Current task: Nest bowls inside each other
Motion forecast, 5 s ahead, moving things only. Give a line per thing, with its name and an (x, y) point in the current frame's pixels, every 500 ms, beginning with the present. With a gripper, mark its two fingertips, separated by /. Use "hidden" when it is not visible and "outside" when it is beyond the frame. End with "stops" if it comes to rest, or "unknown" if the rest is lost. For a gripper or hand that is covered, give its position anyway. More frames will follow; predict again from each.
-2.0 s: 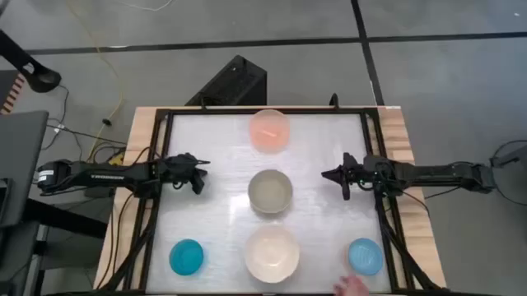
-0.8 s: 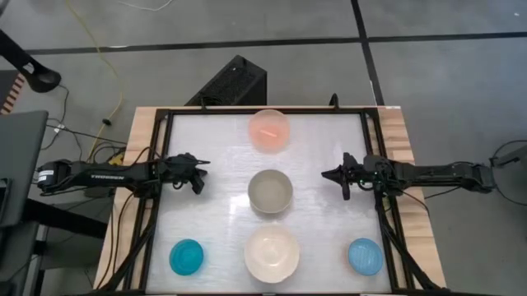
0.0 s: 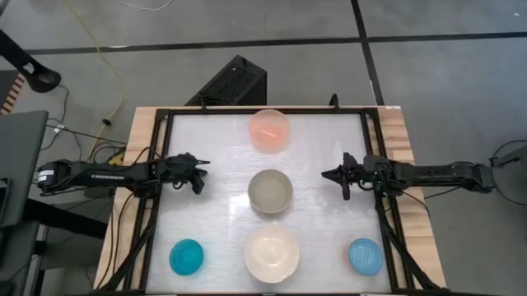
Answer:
robot's left gripper: (207, 173)/(207, 173) (207, 173)/(207, 173) (207, 173)/(207, 173) (207, 173)/(207, 173) (207, 172)/(207, 172) (209, 167)/(209, 167) (207, 161)/(207, 161) (219, 151)/(219, 151) (218, 131)/(219, 132) (216, 126)/(217, 128) (216, 126)/(217, 127)
robot's right gripper: (322, 176)/(322, 176) (322, 176)/(322, 176) (322, 176)/(322, 176) (322, 176)/(322, 176) (322, 169)/(322, 169) (323, 166)/(323, 166) (323, 165)/(323, 165) (323, 151)/(324, 149) (306, 151)/(307, 145) (275, 142)/(277, 136) (274, 142)/(274, 137)

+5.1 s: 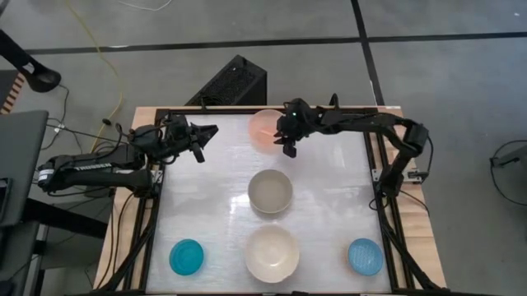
translucent pink bowl: (269, 131) (273, 131) (275, 134) (266, 142) (256, 161) (258, 180) (265, 200) (264, 229) (271, 256) stops
robot's right gripper: (274, 142)/(274, 137) (276, 145)/(277, 141) (276, 152)/(276, 149) (266, 155)/(266, 155) (255, 160)/(255, 160) (256, 184)/(256, 184) (268, 203)/(268, 203) (267, 229)/(267, 229) (256, 257)/(256, 257) (262, 221)/(264, 215) (282, 223)/(282, 211)

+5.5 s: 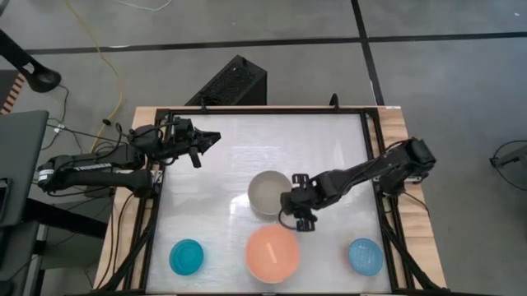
grey-beige bowl: (270, 192) (270, 192) (269, 192) (273, 181) (270, 184) (271, 206) (271, 227) (272, 244) (272, 252) stops
robot's left gripper: (219, 133)/(220, 135) (219, 133)/(220, 134) (218, 130)/(219, 132) (218, 130)/(219, 131) (218, 131)/(219, 132) (218, 130)/(219, 132) (217, 128)/(218, 130) (217, 129)/(218, 130) (217, 129)/(218, 130) (218, 130)/(219, 132) (221, 149)/(221, 150)
robot's right gripper: (292, 213)/(291, 203) (290, 208)/(288, 199) (288, 206)/(286, 198) (279, 207)/(279, 206) (268, 203)/(268, 202) (270, 225)/(270, 225) (274, 258)/(274, 257) (275, 275)/(275, 275) (277, 282)/(277, 282) (270, 281)/(268, 268) (280, 263)/(280, 250)

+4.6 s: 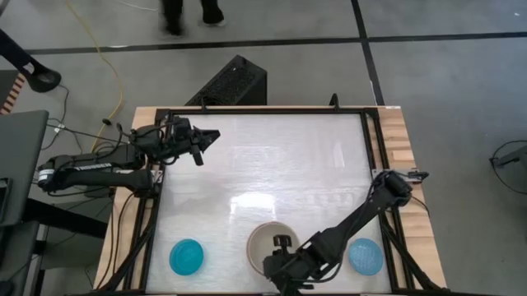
robot's left gripper: (218, 131)/(219, 132) (221, 156)/(221, 158) (203, 205)/(203, 207) (194, 225)/(194, 228) (197, 241)/(196, 247) stops
robot's right gripper: (270, 282)/(269, 268) (283, 256)/(284, 244) (309, 216)/(314, 205) (321, 198)/(327, 188) (327, 192)/(333, 183) (338, 224)/(341, 214) (354, 266)/(357, 255) (354, 270)/(357, 260) (357, 271)/(361, 261) (361, 277)/(365, 267) (357, 279)/(362, 270)

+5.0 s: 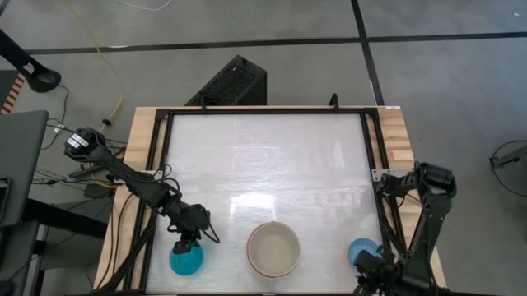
light blue and orange bowl: (365, 257) (357, 254) (348, 251) (324, 230) (291, 230) (275, 242) (268, 246) stops
teal bowl: (186, 257) (186, 257) (186, 257) (186, 257) (186, 257) (186, 257) (186, 257) (188, 255) (191, 251) (194, 248) (199, 248)
robot's left gripper: (201, 240)/(199, 246) (201, 240)/(200, 246) (201, 240)/(200, 246) (202, 240)/(200, 246) (202, 239)/(201, 245) (202, 239)/(201, 245) (202, 239)/(201, 245) (194, 243)/(193, 249) (195, 237)/(194, 243) (208, 231)/(206, 237) (200, 227)/(199, 234)
robot's right gripper: (357, 279)/(362, 270) (354, 273)/(358, 267) (337, 267)/(337, 267) (313, 246)/(313, 246) (287, 249)/(287, 249) (271, 266)/(271, 266) (271, 268)/(271, 267) (267, 276)/(266, 263) (264, 251)/(264, 238) (276, 235)/(277, 222) (280, 237)/(282, 224)

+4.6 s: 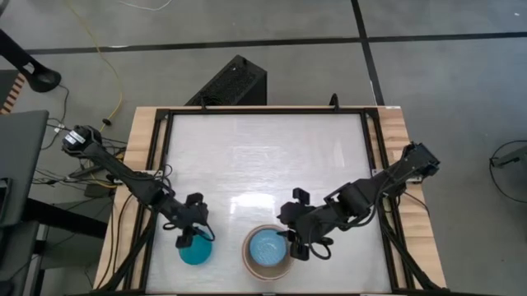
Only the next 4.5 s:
teal bowl: (195, 247) (200, 248) (204, 249) (227, 238) (255, 243) (264, 247) stops
robot's left gripper: (207, 227)/(206, 234) (198, 229)/(197, 235) (208, 238)/(208, 238) (234, 223)/(234, 223) (260, 234)/(260, 234) (272, 232)/(272, 232) (266, 238)/(267, 238) (272, 234)/(272, 243) (275, 235)/(275, 248) (270, 213)/(270, 227)
robot's right gripper: (277, 235)/(278, 222) (281, 237)/(282, 224) (298, 234)/(301, 222) (318, 221)/(324, 210) (323, 221)/(329, 210) (327, 227)/(332, 215) (330, 230)/(335, 220) (324, 234)/(329, 224) (305, 248)/(309, 239) (302, 252)/(306, 242)

